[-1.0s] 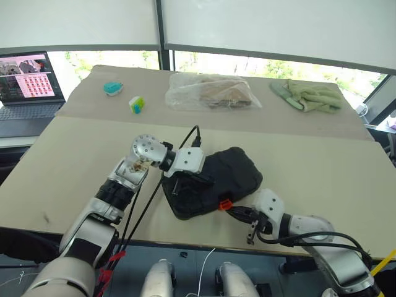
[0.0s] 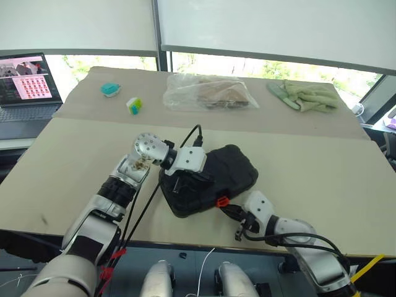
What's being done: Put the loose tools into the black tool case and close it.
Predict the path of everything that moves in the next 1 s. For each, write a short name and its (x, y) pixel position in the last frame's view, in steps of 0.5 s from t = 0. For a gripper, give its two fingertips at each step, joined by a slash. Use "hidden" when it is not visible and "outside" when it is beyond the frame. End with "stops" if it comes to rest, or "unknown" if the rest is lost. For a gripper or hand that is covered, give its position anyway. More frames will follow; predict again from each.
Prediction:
right gripper: (219, 208)/(220, 206) (220, 202)/(221, 200) (222, 196)/(223, 194)

